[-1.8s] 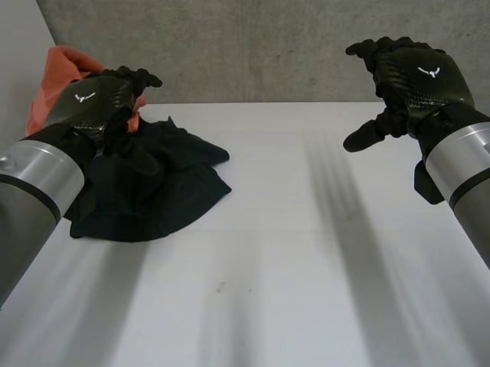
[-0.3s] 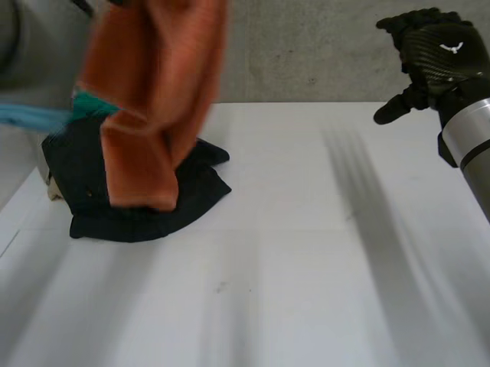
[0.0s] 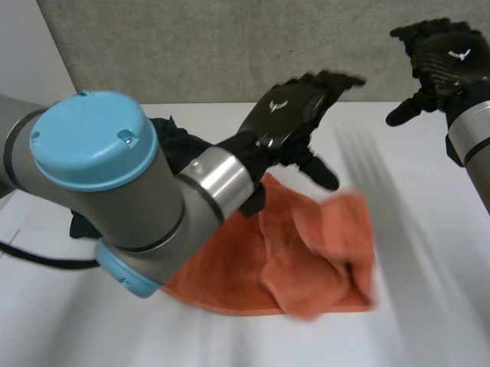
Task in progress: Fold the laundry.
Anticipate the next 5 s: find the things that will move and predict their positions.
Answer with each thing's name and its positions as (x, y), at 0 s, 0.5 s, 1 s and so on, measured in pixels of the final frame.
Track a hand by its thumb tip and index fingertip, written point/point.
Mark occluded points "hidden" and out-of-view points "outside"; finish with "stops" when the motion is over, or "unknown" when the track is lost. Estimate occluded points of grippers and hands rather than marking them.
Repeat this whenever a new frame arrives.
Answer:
orange towel: (264, 248) (264, 251) (268, 252) (273, 247) (278, 242) (281, 240) (284, 239) (287, 239) (292, 231) (298, 222) (304, 214)
dark shorts: (134, 177) (134, 177) (83, 159) (82, 161) stops
green garment: hidden (93, 119) (67, 115) stops
left robot hand: (335, 187)/(363, 82) (136, 190)/(155, 157) (77, 141)/(83, 111) (118, 217)/(135, 166) (159, 292)/(186, 221) (164, 301)/(192, 226) (160, 295)/(187, 219) (156, 289)/(182, 212) (173, 291)/(200, 220) (195, 296)/(225, 232) (210, 290)/(240, 234)
right robot hand: (389, 122)/(392, 34) (298, 277)/(256, 207) (341, 261)/(306, 191) (324, 220)/(294, 170) (306, 180)/(282, 149) (309, 194)/(280, 166) (316, 222)/(280, 193) (324, 251)/(281, 219) (340, 242)/(304, 214) (357, 224)/(333, 201) (375, 207)/(360, 189)

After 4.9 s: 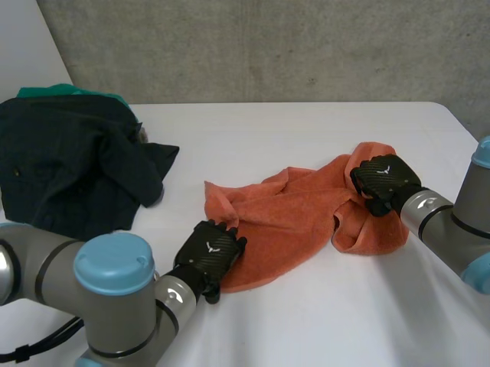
orange towel: (302, 214) (310, 214) (318, 214) (323, 220) (323, 219) (325, 215) (314, 161) (299, 95) (288, 57) (291, 133) (295, 208)
left robot hand: (212, 300)/(244, 241) (202, 250)/(225, 208) (191, 200)/(207, 176) (226, 286)/(256, 228) (250, 291)/(279, 229) (249, 257)/(272, 219) outside outside outside outside (140, 159)/(153, 141)
right robot hand: (371, 210)/(357, 191) (389, 194)/(375, 178) (406, 177)/(394, 165) (383, 212)/(370, 198) (378, 218)/(366, 203) (376, 218)/(365, 203) outside outside outside outside (430, 167)/(417, 151)

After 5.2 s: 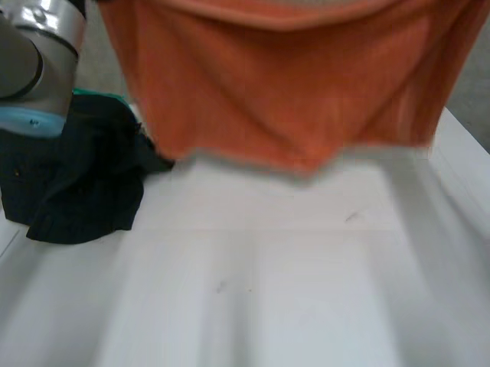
orange towel: (295, 76) (292, 160) (293, 224) (295, 208) (302, 110) (304, 102) (299, 165) (299, 190) (298, 244) (294, 211) (293, 213)
left robot hand: outside outside (139, 264)/(154, 246) (153, 189)/(164, 172) (142, 109)/(150, 94) (141, 121)/(146, 104) (152, 188)/(154, 169) (150, 226)/(155, 206) (137, 291)/(156, 272) (160, 187)/(171, 164) (158, 204)/(176, 148)
right robot hand: outside outside (454, 227)/(441, 220) (432, 169)/(422, 154) (462, 85)/(455, 69) (467, 110)/(457, 91) (443, 207)/(430, 182) (455, 225)/(442, 212) (475, 247)/(462, 234) (433, 179)/(424, 159) (453, 211)/(444, 192)

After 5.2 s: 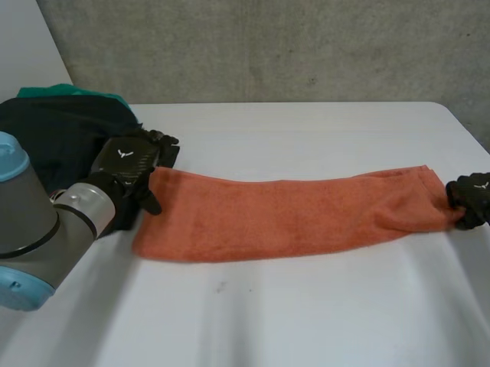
orange towel: (292, 214) (356, 220) (302, 223) (302, 223) (302, 223) (299, 224) (287, 226) (275, 228) (268, 229) (277, 217) (335, 183)
left robot hand: (157, 211)/(178, 141) (152, 205)/(170, 127) (180, 222)/(204, 145) (185, 222)/(208, 142) (180, 229)/(201, 148) (184, 232)/(207, 151) (200, 228)/(223, 149) (216, 223)/(240, 148) (245, 240)/(294, 158) (270, 260)/(350, 163) (269, 242)/(339, 143)
right robot hand: (461, 224)/(452, 205) (488, 157)/(486, 134) (318, 237)/(270, 187) (383, 203)/(360, 165) (363, 234)/(348, 195) (369, 203)/(354, 176) (356, 208)/(337, 166) (343, 214)/(321, 156) (322, 241)/(304, 175) (314, 248)/(303, 194) (367, 189)/(367, 166)

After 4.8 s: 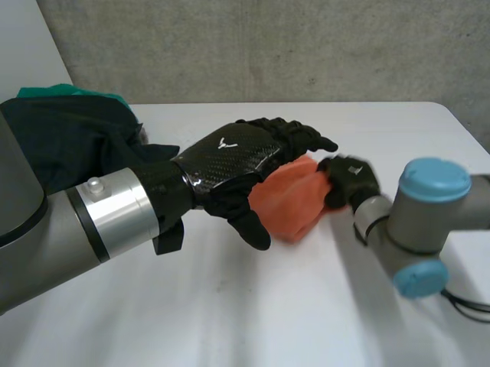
orange towel: (291, 197) (400, 161) (445, 149) (447, 151) stops
dark shorts: (80, 164) (80, 164) (87, 156) (97, 141) (144, 150) (297, 228) (287, 220) (224, 131) (282, 221) (318, 275) (318, 269)
green garment: (69, 115) (69, 115) (70, 123) (72, 136) (74, 146) (75, 141) stops
left robot hand: (265, 245)/(335, 148) (275, 238)/(344, 135) (235, 193)/(288, 109) (162, 123)/(190, 75) (127, 99)/(142, 72) (221, 223)/(261, 171) (210, 201)/(233, 167) (162, 57)/(178, 27) (212, 135)/(241, 58) (189, 207)/(209, 115) (189, 213)/(207, 131)
right robot hand: (328, 203)/(319, 168) (424, 168)/(438, 162) (437, 171)/(449, 156) (395, 198)/(386, 152) (367, 214)/(343, 142) (386, 195)/(369, 120) (383, 208)/(359, 137) (384, 198)/(358, 126) (382, 185)/(356, 110) (345, 195)/(302, 141) (333, 177)/(315, 155)

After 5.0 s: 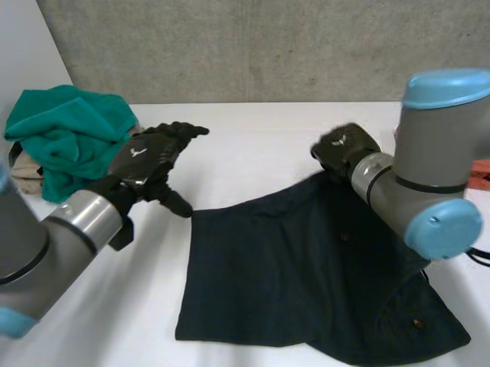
dark shorts: (318, 269) (318, 241) (277, 104) (259, 120) (263, 188) (270, 224) (275, 206) (277, 193) (304, 195) (299, 197) (278, 198)
left robot hand: (189, 213)/(207, 131) (205, 205)/(219, 182) (192, 127)/(202, 104) (181, 165)/(195, 139) (179, 221)/(197, 194) (182, 236)/(200, 212) (201, 174)/(215, 122) (213, 194)/(236, 123) (209, 223)/(235, 146) (218, 193)/(241, 115) (240, 191)/(262, 128)
right robot hand: (333, 177)/(315, 155) (337, 134)/(318, 113) (341, 90)/(325, 66) (338, 151)/(324, 127) (341, 217)/(328, 192) (352, 240)/(339, 214) (348, 177)/(337, 127) (356, 200)/(342, 143) (382, 195)/(369, 162) (348, 168)/(338, 121) (311, 187)/(301, 124)

